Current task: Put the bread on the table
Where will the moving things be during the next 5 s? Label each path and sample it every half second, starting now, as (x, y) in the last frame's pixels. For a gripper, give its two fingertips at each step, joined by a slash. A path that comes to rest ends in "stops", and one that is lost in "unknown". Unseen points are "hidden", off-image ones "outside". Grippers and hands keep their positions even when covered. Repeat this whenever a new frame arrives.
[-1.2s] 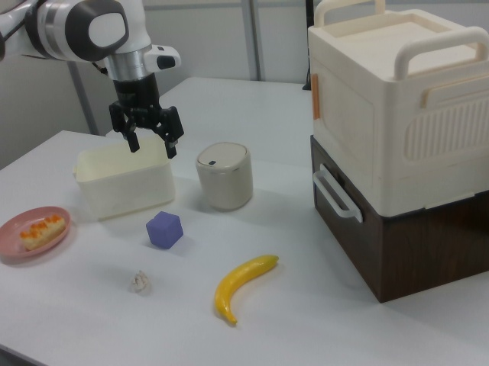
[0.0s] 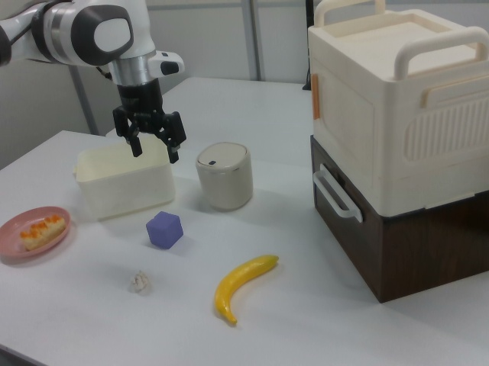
bread with orange topping: (43, 232) (43, 232) (43, 232) (43, 232) (43, 232) (43, 232) (44, 227) (45, 222) (66, 224) (110, 234) (134, 240)
gripper: (174, 161)/(141, 155) (174, 163)/(140, 158) (172, 171)/(139, 165) (156, 183)/(123, 177) (78, 179)/(50, 175) (50, 209)/(27, 202) (48, 231)/(27, 223) (48, 232)/(37, 229) (67, 217)/(61, 216) (134, 226)/(123, 224) (148, 221)/(121, 217)

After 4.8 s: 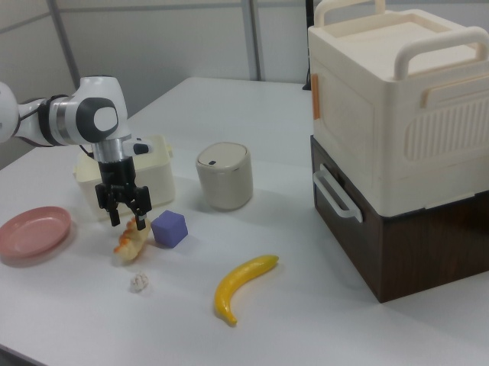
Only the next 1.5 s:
gripper: (142, 229)/(119, 225) (156, 195)/(128, 191) (172, 165)/(142, 159) (172, 166)/(142, 160)

